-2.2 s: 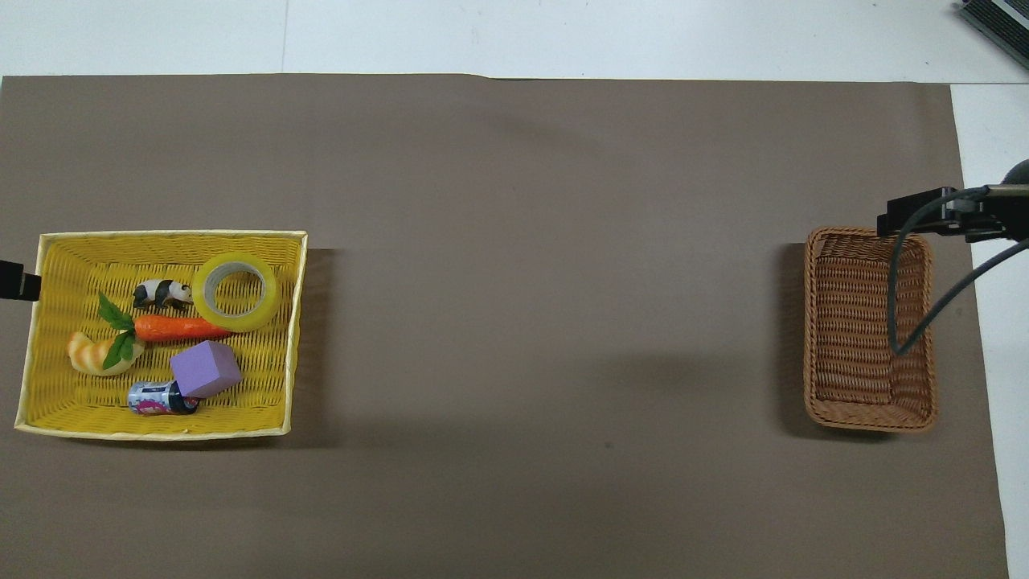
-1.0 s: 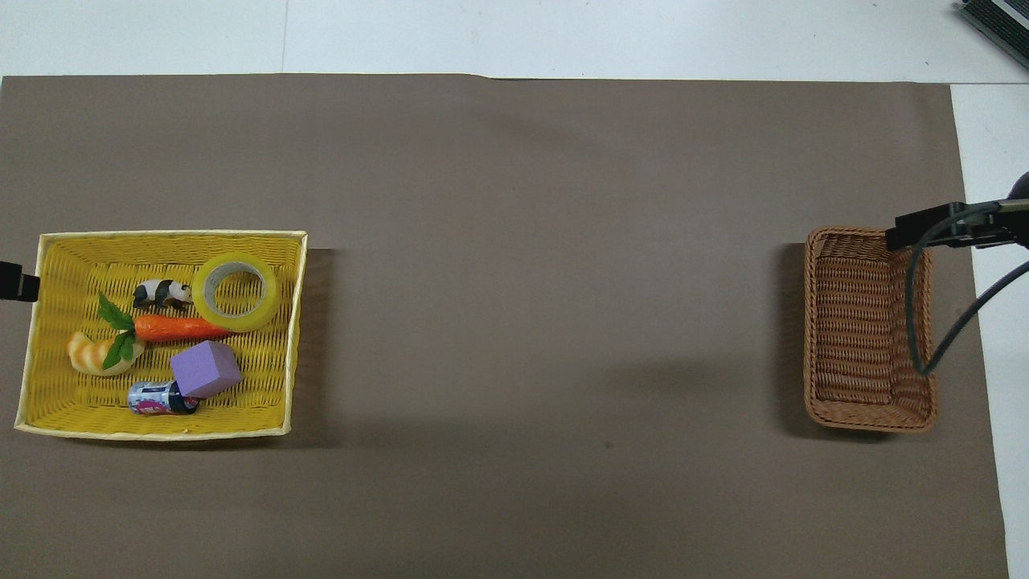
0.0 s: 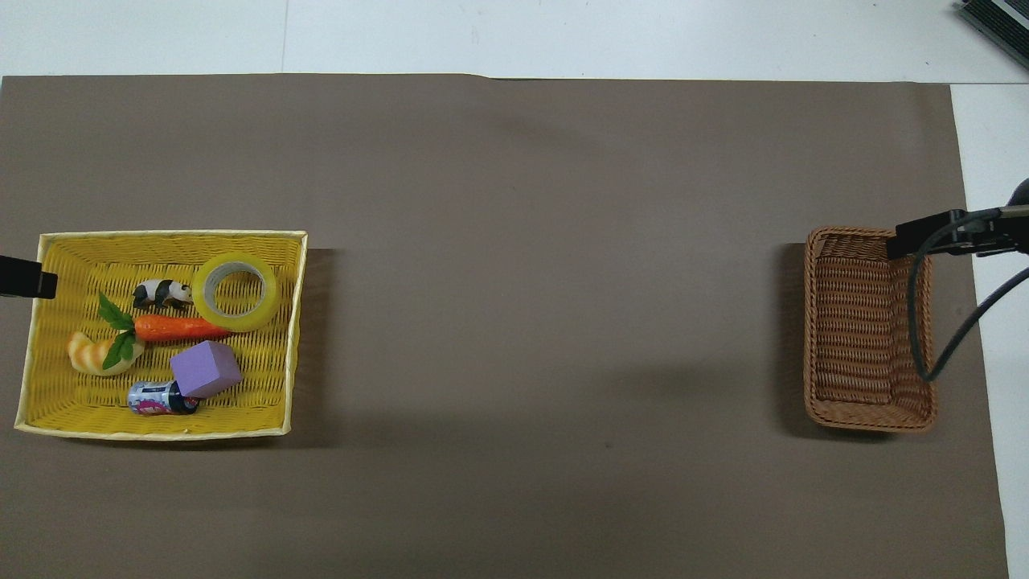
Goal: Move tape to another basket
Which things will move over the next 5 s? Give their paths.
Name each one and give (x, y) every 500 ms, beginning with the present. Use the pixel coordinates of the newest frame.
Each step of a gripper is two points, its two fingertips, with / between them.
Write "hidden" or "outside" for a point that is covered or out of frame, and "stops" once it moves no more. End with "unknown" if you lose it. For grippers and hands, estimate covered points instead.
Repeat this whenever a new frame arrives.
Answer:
yellow tape roll: (236, 291) (236, 291) (236, 291) (236, 291) (239, 284) (233, 273) (274, 275) (393, 297) (484, 316) (524, 324) (527, 316)
robot's left gripper: (52, 282)/outside (155, 270)/(73, 263) (209, 269)/(140, 264) (229, 275)/(170, 273) (213, 277)/(198, 276) (194, 262)/(178, 261) (258, 265)/(242, 263) (375, 296)/(359, 296) (460, 311)/(445, 312) (496, 324)/(480, 326) (499, 315)/(484, 317)
robot's right gripper: (976, 246)/(896, 248) (955, 250)/(875, 254) (887, 275)/(817, 279) (867, 277)/(798, 283) (865, 279)/(796, 285) (854, 282)/(786, 289) (826, 291)/(763, 296) (729, 308)/(679, 311) (624, 320)/(581, 315) (592, 312)/(556, 296) (575, 323)/(539, 308)

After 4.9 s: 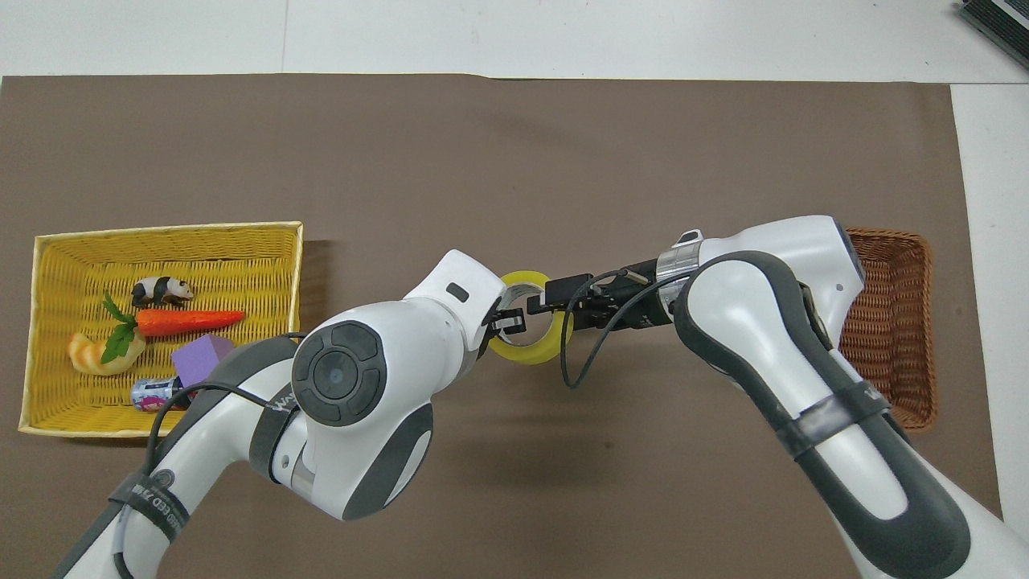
yellow tape roll: (527, 317) (528, 315) (529, 316) (529, 320) (532, 321) (558, 322) (622, 305) (710, 293) (821, 289) (896, 318) (884, 341)
robot's left gripper: (499, 316)/(484, 319) (499, 315)/(484, 318) (501, 313)/(485, 316) (512, 298)/(458, 308) (432, 282)/(366, 289) (292, 250)/(217, 250) (131, 247)/(39, 239) (54, 261)/outside (40, 262)/outside stops
robot's right gripper: (581, 318)/(544, 303) (559, 323)/(538, 315) (549, 320)/(546, 319) (549, 323)/(549, 323) (550, 324)/(550, 324) (575, 324)/(575, 324) (636, 307)/(636, 307) (723, 293)/(723, 293) (839, 290)/(839, 290) (910, 314)/(910, 314) (898, 350)/(893, 351)

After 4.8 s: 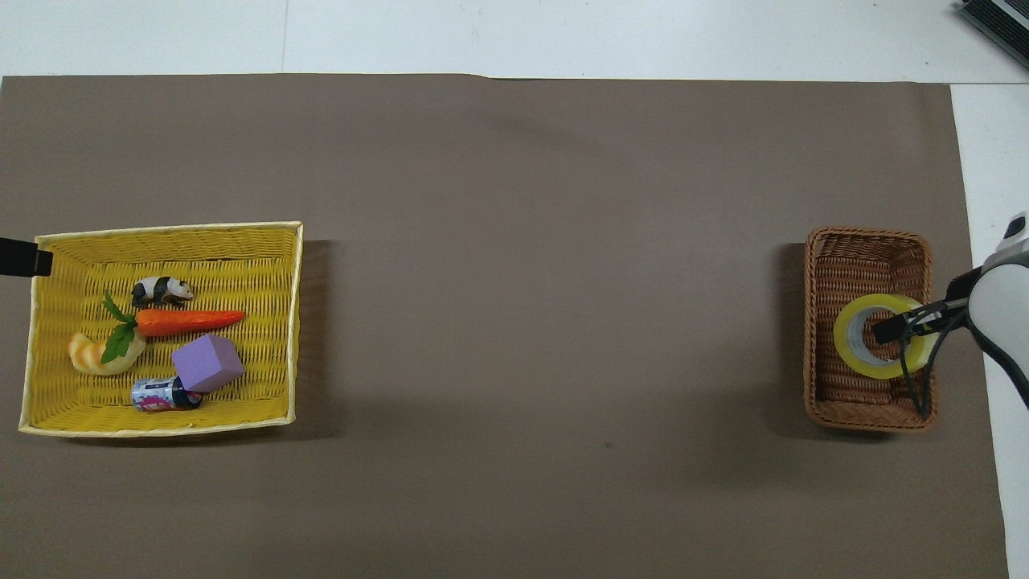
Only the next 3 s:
robot's right gripper: (897, 338)/(897, 338) (913, 344)/(883, 348) (928, 330)/(876, 338) (919, 261)/(858, 278) (909, 260)/(839, 267) (939, 267)/(862, 269) (968, 275)/(887, 274)

